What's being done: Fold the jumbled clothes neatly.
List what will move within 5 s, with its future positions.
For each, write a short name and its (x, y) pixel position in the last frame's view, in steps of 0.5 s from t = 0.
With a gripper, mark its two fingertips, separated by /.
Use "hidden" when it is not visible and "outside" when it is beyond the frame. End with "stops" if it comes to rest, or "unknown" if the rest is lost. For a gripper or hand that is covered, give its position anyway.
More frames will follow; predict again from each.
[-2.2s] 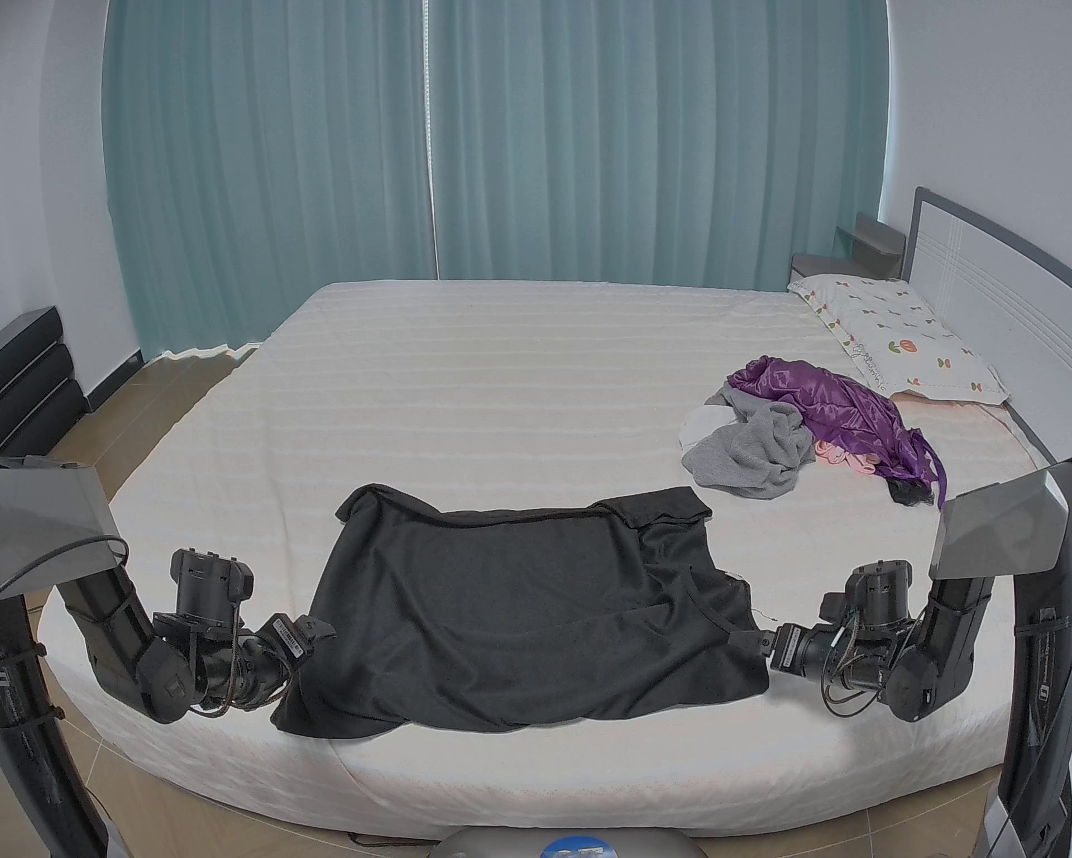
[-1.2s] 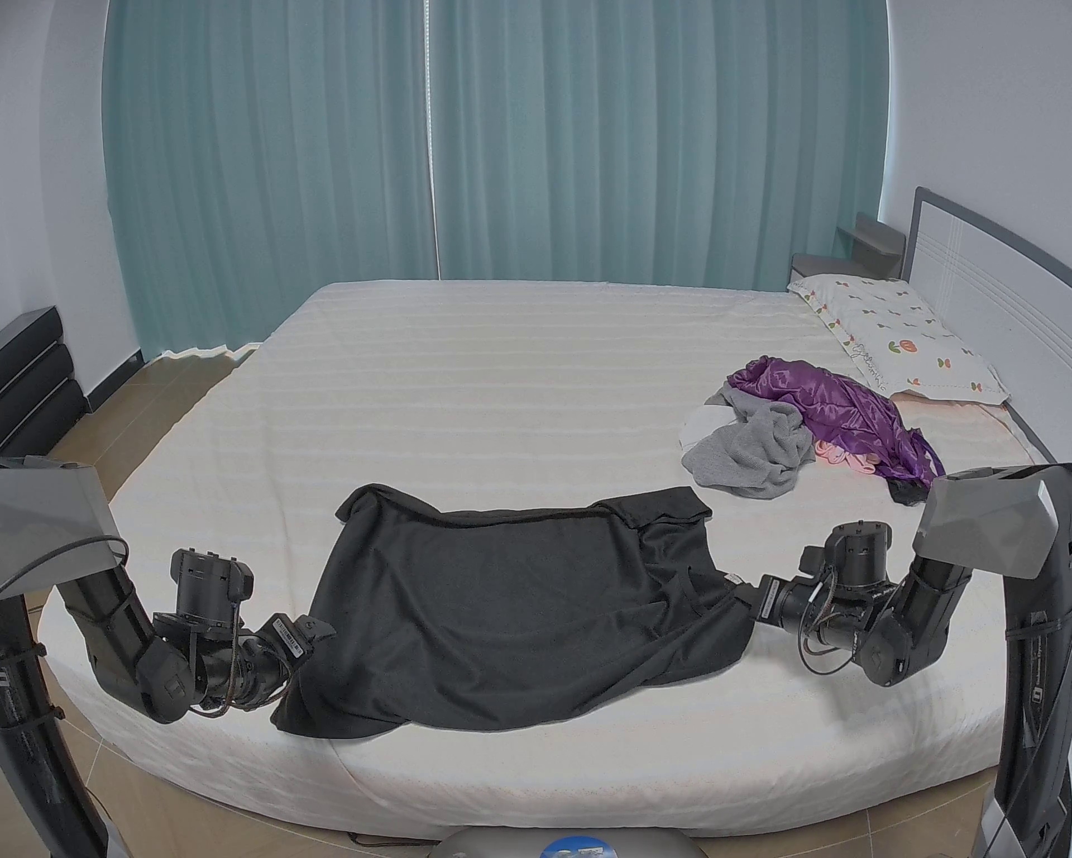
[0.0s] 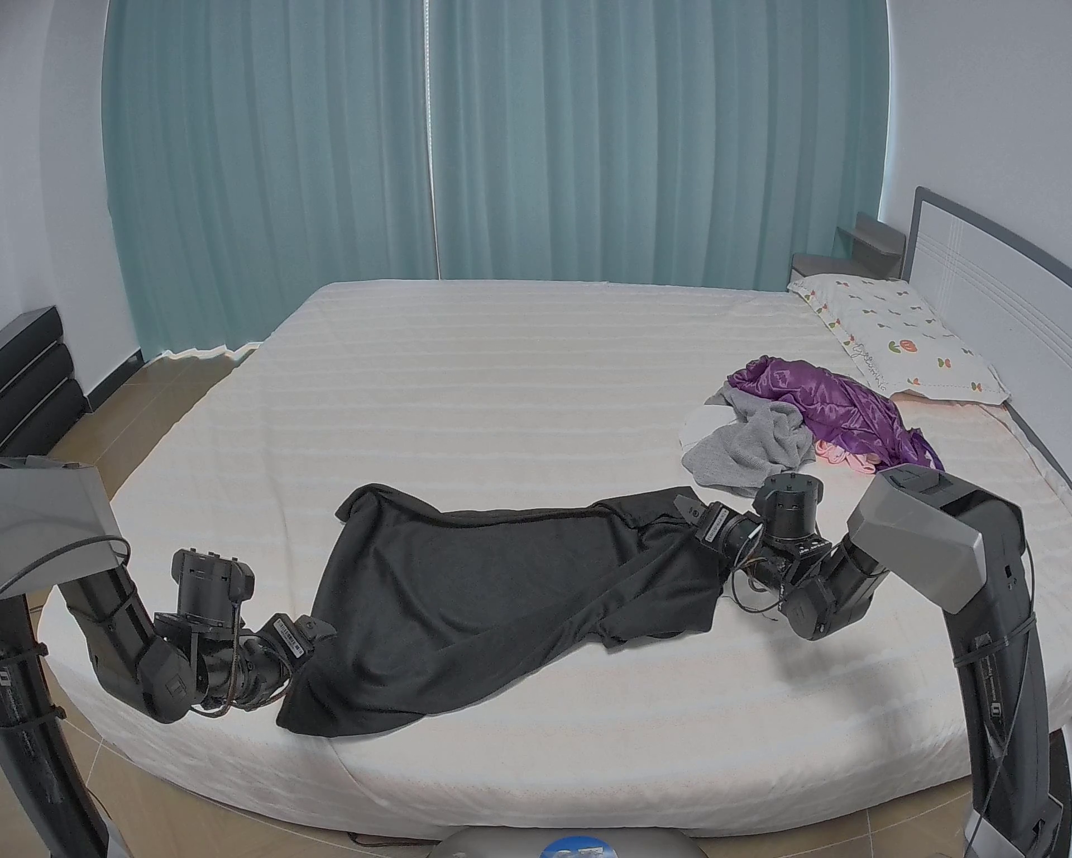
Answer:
black T-shirt: (492, 598) (494, 598) (494, 598) (494, 598) (494, 598) (498, 600) (512, 608) (523, 616) (527, 619) (530, 621) (533, 627)
robot's left gripper: (280, 679)/(330, 631) (281, 681)/(331, 633) (280, 681)/(330, 633) (277, 685)/(329, 639) (272, 689)/(326, 645) (273, 686)/(326, 642) (267, 707)/(327, 673) (262, 736)/(328, 711) (300, 722)/(304, 720) (268, 718)/(272, 717) (266, 710)/(270, 709)
robot's right gripper: (681, 502)/(731, 529) (687, 590)/(740, 611) (677, 612)/(717, 624) (710, 625)/(712, 626) (682, 612)/(732, 629) (689, 619)/(693, 620) (720, 643)/(723, 644) (754, 679)/(757, 679) (762, 688)/(765, 689) (770, 681)/(773, 682) (767, 688)/(784, 691)

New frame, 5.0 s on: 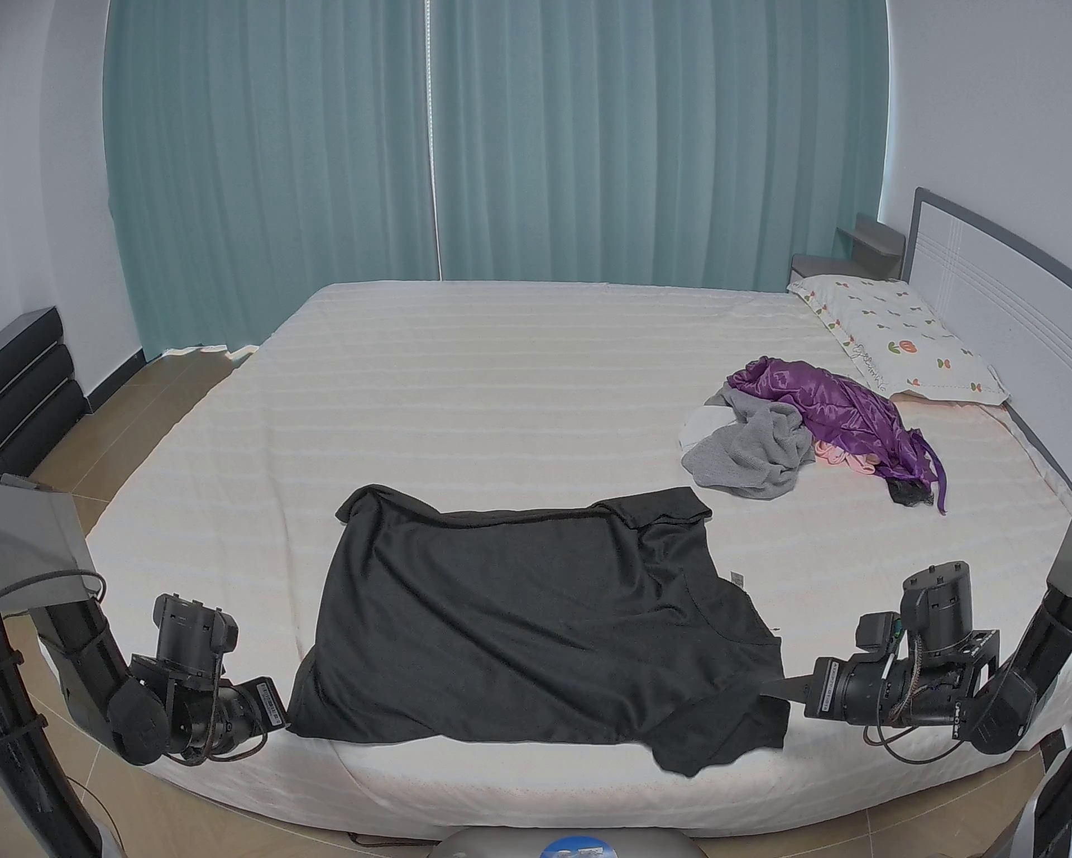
black T-shirt: (533, 627) (539, 633) (539, 633) (539, 633) (539, 633) (539, 634) (539, 636) (539, 641) (543, 658) (557, 658) (563, 661)
robot's left gripper: (266, 710)/(270, 709) (285, 696)/(289, 694) (299, 689)/(302, 687) (304, 692)/(307, 690) (304, 694)/(307, 691) (292, 675)/(295, 673) (296, 667)/(300, 665) (302, 668)/(304, 666) (302, 666)/(305, 663) (307, 651)/(310, 648) (304, 651)/(326, 626)
robot's right gripper: (767, 688)/(784, 691) (733, 677)/(788, 692) (746, 670)/(799, 690) (782, 705)/(785, 706) (789, 711)/(805, 715) (754, 677)/(802, 701) stops

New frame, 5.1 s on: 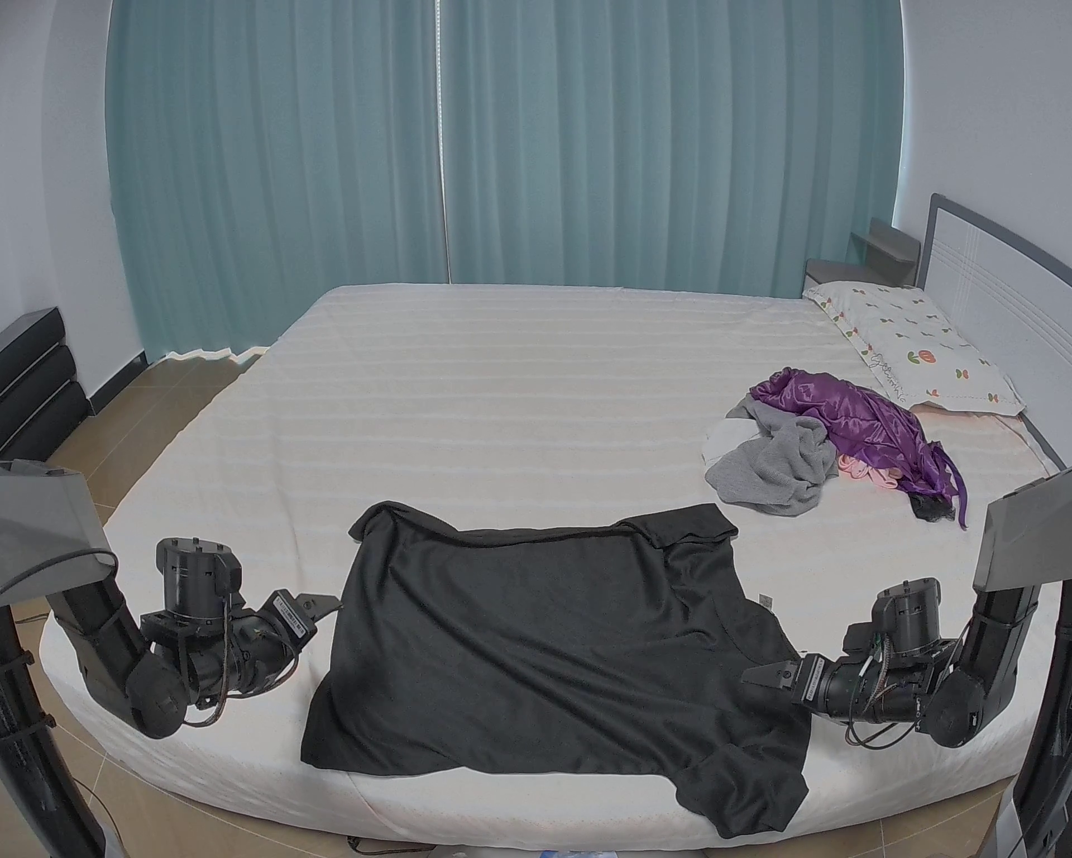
robot's left gripper: (297, 646)/(335, 603) (328, 544)/(374, 495) (343, 522)/(388, 482) (351, 529)/(376, 507) (349, 485)/(351, 483) (340, 476)/(346, 470) (318, 510)/(356, 466) (318, 529)/(354, 481) (318, 535)/(354, 486) (319, 533)/(355, 484) (324, 529)/(361, 482)
robot's right gripper: (746, 676)/(795, 699) (743, 667)/(790, 694) (743, 665)/(788, 695) (743, 667)/(788, 697) (743, 664)/(788, 695) (745, 647)/(786, 682) (743, 617)/(782, 655) (716, 534)/(759, 569) (694, 511)/(741, 540) (704, 522)/(724, 534) (734, 485)/(736, 487)

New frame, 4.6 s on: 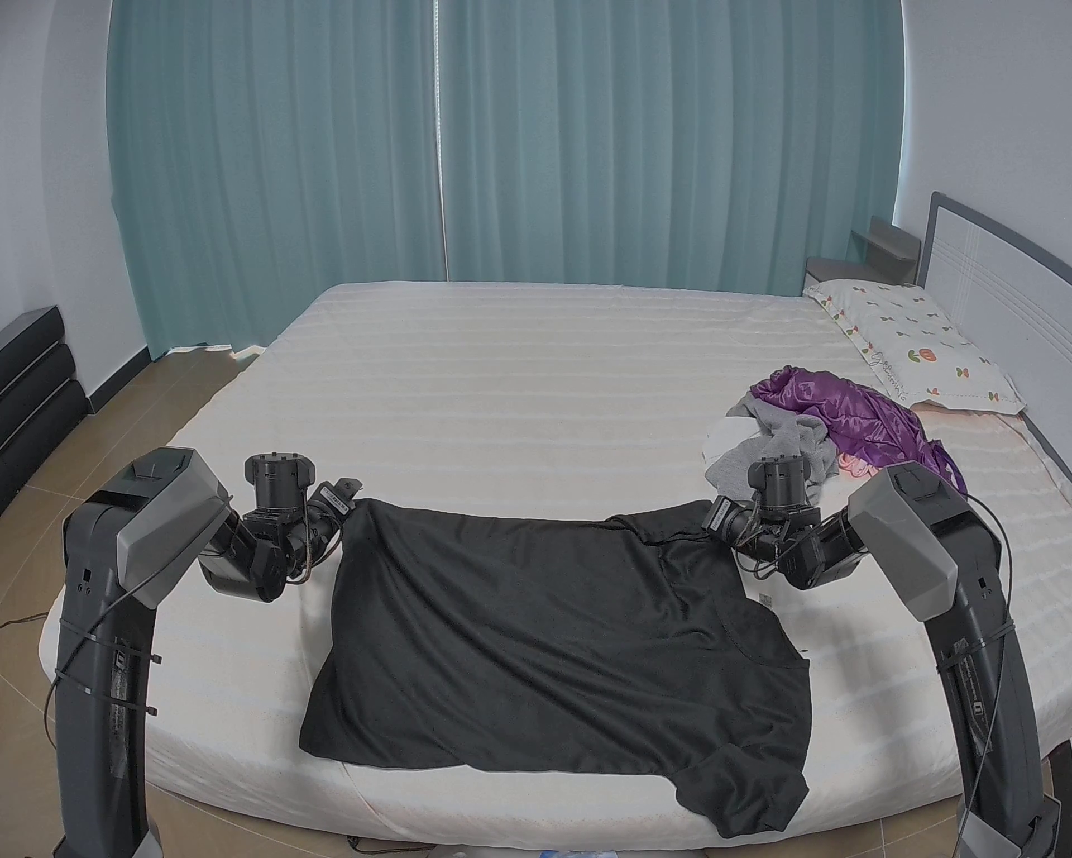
black T-shirt: (558, 655) (565, 647) (565, 647) (566, 647) (566, 647) (558, 630) (558, 637) (559, 637) (559, 637) (559, 637) (556, 626)
robot's left gripper: (320, 533)/(357, 485) (326, 527)/(362, 480) (342, 525)/(382, 481) (347, 534)/(389, 493) (358, 501)/(361, 498) (334, 481)/(336, 478) (338, 490)/(340, 488) (321, 514)/(360, 472) (310, 528)/(350, 482) (299, 601)/(340, 546) (298, 643)/(336, 583)
robot's right gripper: (713, 520)/(718, 523) (737, 480)/(739, 482) (739, 488)/(741, 490) (743, 491)/(746, 493) (743, 487)/(745, 489) (748, 464)/(751, 466) (740, 483)/(743, 485) (724, 466)/(766, 499) (734, 494)/(778, 530) (756, 575)/(799, 616) (768, 622)/(804, 666)

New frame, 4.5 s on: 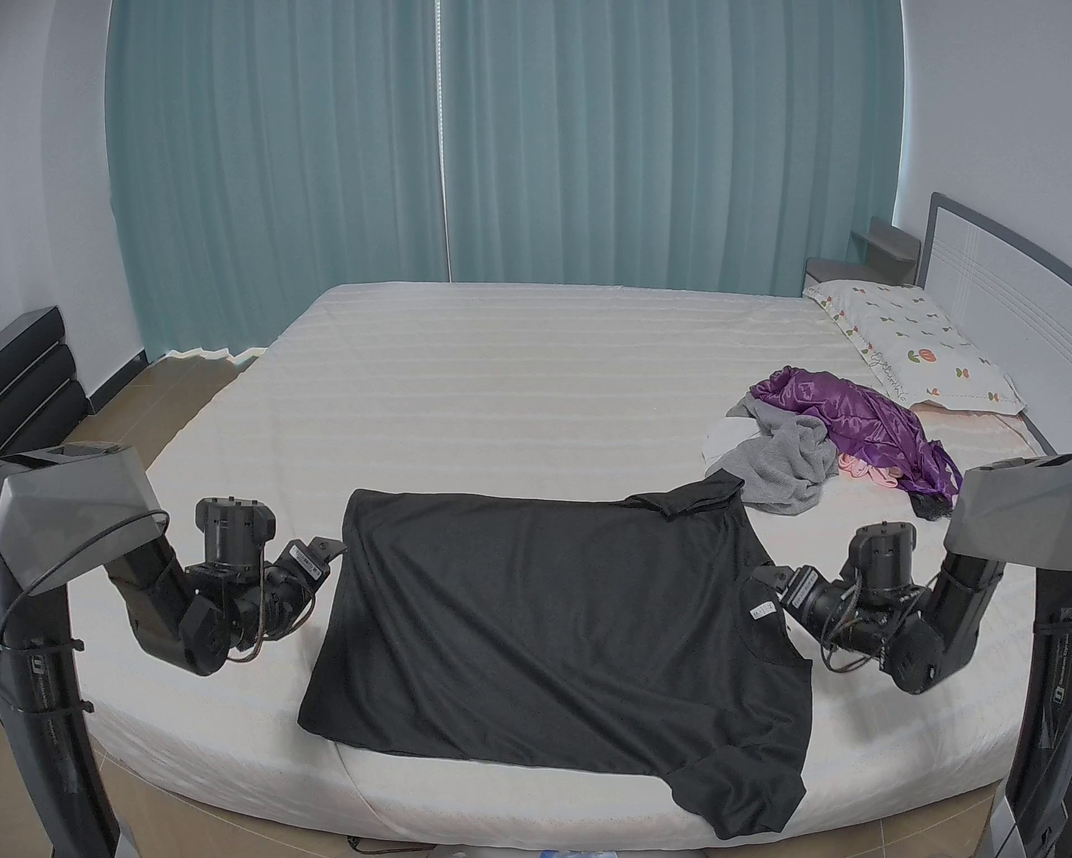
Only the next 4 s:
black T-shirt: (559, 637) (556, 626) (552, 616) (548, 605) (536, 608) (529, 610) (529, 610) (526, 613) (523, 620)
robot's left gripper: (299, 601)/(340, 546) (298, 643)/(336, 583) (307, 643)/(340, 580) (307, 648)/(343, 586) (290, 690)/(338, 642) (277, 698)/(330, 657) (295, 680)/(299, 677) (274, 695)/(277, 694) (257, 708)/(261, 707)
robot's right gripper: (756, 575)/(799, 616) (768, 622)/(804, 666) (766, 630)/(803, 674) stops

